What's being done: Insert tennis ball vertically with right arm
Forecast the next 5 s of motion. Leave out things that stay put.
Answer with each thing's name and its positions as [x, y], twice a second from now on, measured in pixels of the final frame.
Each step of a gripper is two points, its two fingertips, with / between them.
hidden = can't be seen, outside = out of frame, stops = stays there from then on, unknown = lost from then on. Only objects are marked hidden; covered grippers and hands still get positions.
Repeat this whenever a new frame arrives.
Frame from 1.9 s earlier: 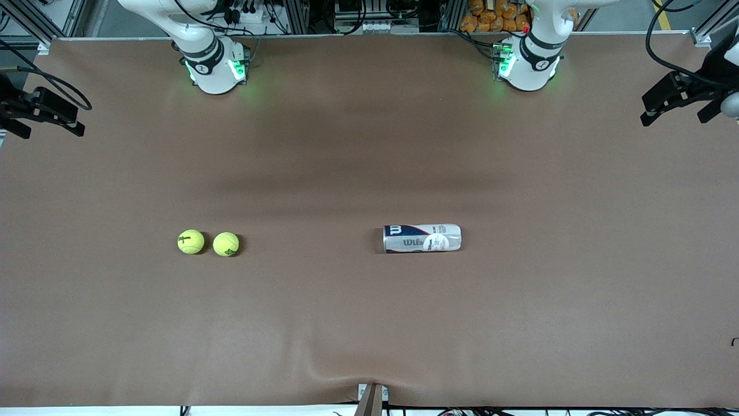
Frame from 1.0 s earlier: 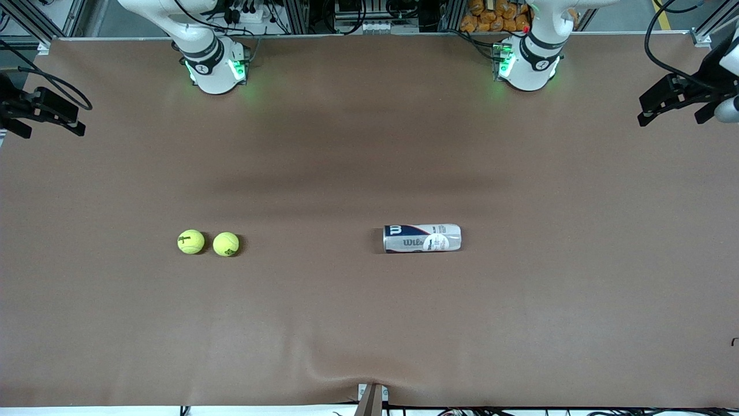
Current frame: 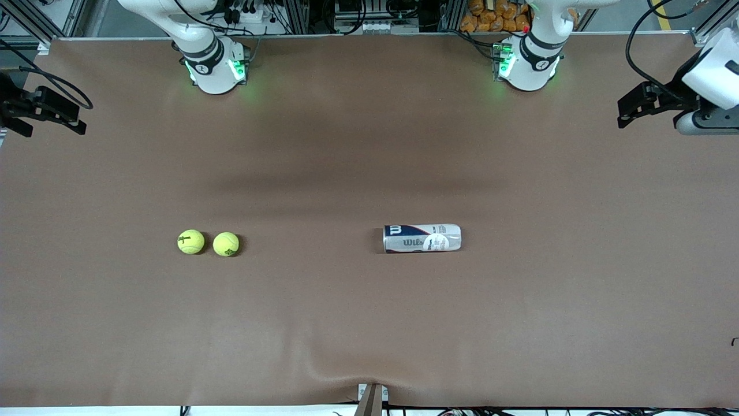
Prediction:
robot's left gripper: [620, 125]/[671, 125] [571, 135]/[618, 140] [539, 141]/[583, 151] [489, 150]/[526, 166] [466, 173]/[491, 197] [460, 195]/[473, 225] [458, 204]/[465, 236] [446, 206]/[449, 237] [442, 212]/[444, 242] stops

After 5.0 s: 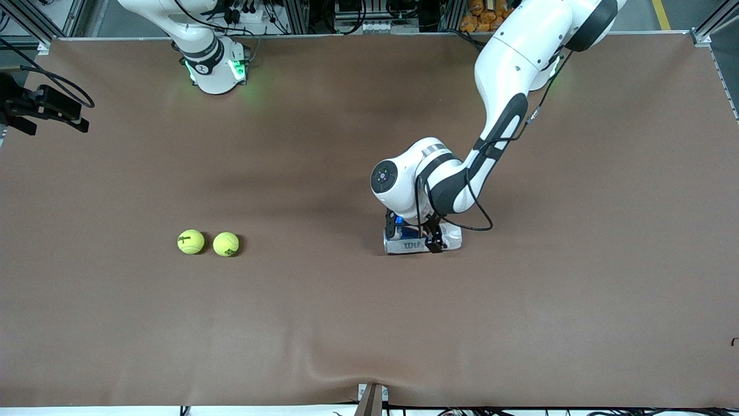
white and blue tennis ball can: [423, 238] [423, 237] [423, 236] [423, 236] [423, 236] [414, 238] [402, 239] [384, 237] [361, 233] [339, 233] [319, 235]
robot's left gripper: [442, 217]/[443, 246] [445, 219]/[446, 248] [446, 220]/[449, 248] [446, 221]/[450, 248] [446, 222]/[449, 247] [440, 226]/[444, 250] [425, 227]/[429, 250] [408, 227]/[411, 250] [385, 225]/[390, 247] [363, 227]/[371, 250] [335, 230]/[346, 252]
robot's right gripper: [38, 130]/[86, 128] [38, 130]/[86, 128] [38, 130]/[86, 128] [38, 130]/[86, 127] [38, 130]/[86, 127] [38, 130]/[86, 127] [37, 129]/[86, 127] [48, 147]/[94, 146] [71, 182]/[113, 181] [106, 213]/[143, 215] [145, 228]/[178, 234]

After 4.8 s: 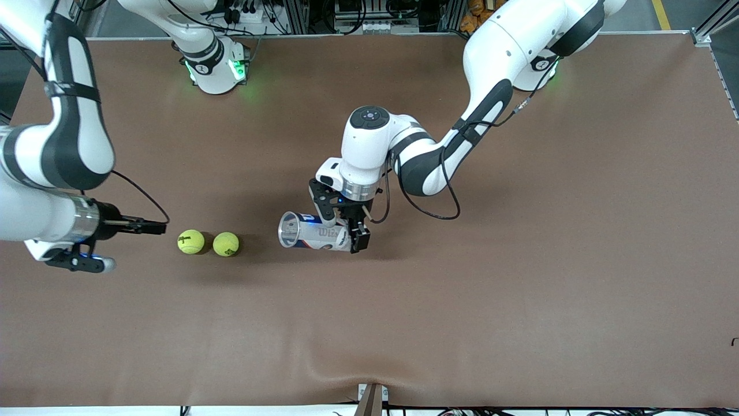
white and blue tennis ball can: [320, 233] [317, 238] [317, 241] [331, 241] [348, 243] [363, 243] [367, 242] [362, 238] stops
yellow tennis ball: [226, 244] [226, 244] [226, 244] [226, 244] [226, 244] [228, 244] [226, 245] [224, 247] [257, 243] [297, 235] [337, 225]
robot's left gripper: [342, 229]/[352, 251] [325, 237]/[338, 260] [318, 238]/[334, 261] [323, 241]/[339, 264] [336, 242]/[350, 264] [362, 246]/[373, 268] [360, 243]/[372, 266] [357, 240]/[368, 262] stops
robot's right gripper: [131, 224]/[164, 229] [167, 234]/[199, 240] [188, 238]/[218, 246] [204, 240]/[233, 247] [206, 241]/[235, 248] [213, 240]/[240, 247] [217, 242]/[236, 247] [211, 241]/[231, 252] [245, 237]/[260, 256] [310, 216]/[323, 237] [347, 210]/[360, 230]

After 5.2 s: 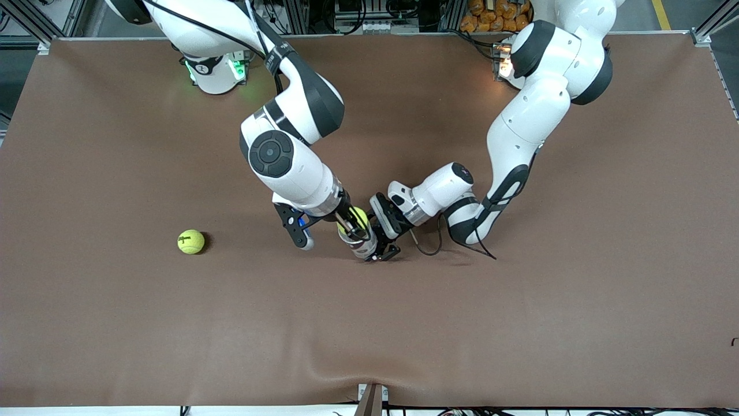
yellow tennis ball: [191, 242] hidden hidden [191, 242] [191, 242] [191, 242] [191, 242] [195, 240] [250, 236] [325, 222] [345, 222]
robot's right gripper: [347, 210]/[361, 231] [336, 209]/[355, 239] [235, 226]/[262, 251] [167, 228]/[198, 244] [166, 232]/[195, 246] [173, 232]/[200, 246] [181, 235]/[199, 243] [179, 232]/[198, 242] [239, 227]/[254, 245] [324, 211]/[336, 232] [345, 209]/[357, 229]

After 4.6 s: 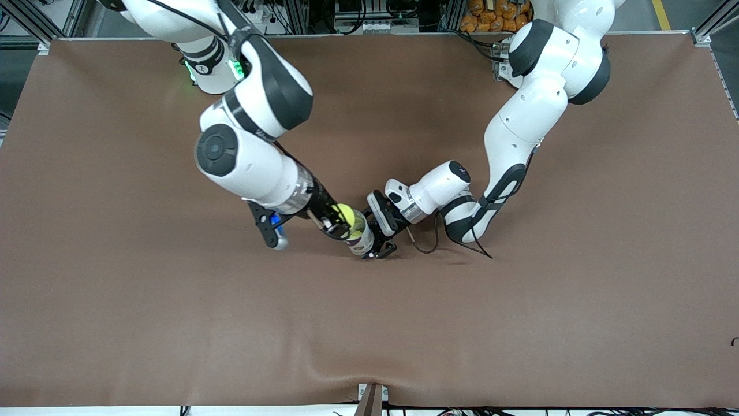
yellow tennis ball: [341, 218] [346, 223] [352, 227] [353, 230] [354, 231] [355, 231] [357, 231] stops
robot's left gripper: [351, 234]/[361, 257] [351, 234]/[361, 257] [351, 234]/[361, 257] [351, 234]/[361, 257] [351, 234]/[361, 257] [351, 234]/[361, 257] [352, 230]/[364, 257] [352, 230]/[364, 256] [354, 229]/[366, 255] [358, 227]/[370, 253] [372, 220]/[382, 247]
robot's right gripper: [334, 206]/[347, 227] [345, 210]/[358, 230] [344, 204]/[363, 233] [317, 212]/[335, 242] [218, 243]/[239, 271] [134, 237]/[163, 258] [100, 226]/[137, 239] [47, 170]/[93, 175] [31, 147]/[79, 144] [21, 138]/[71, 133] [18, 142]/[70, 137]

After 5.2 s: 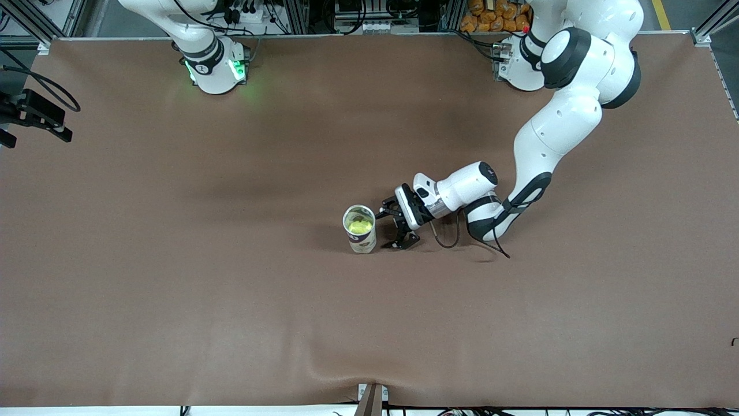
robot's left gripper: [374, 219]/[385, 246] [386, 218]/[396, 245] [402, 228]/[414, 255] [413, 237]/[427, 264] [429, 254]/[447, 279] [445, 270]/[467, 293] [463, 291]/[490, 310] [462, 303]/[491, 319] [463, 306]/[494, 321] [463, 304]/[496, 317] [466, 295]/[499, 309]

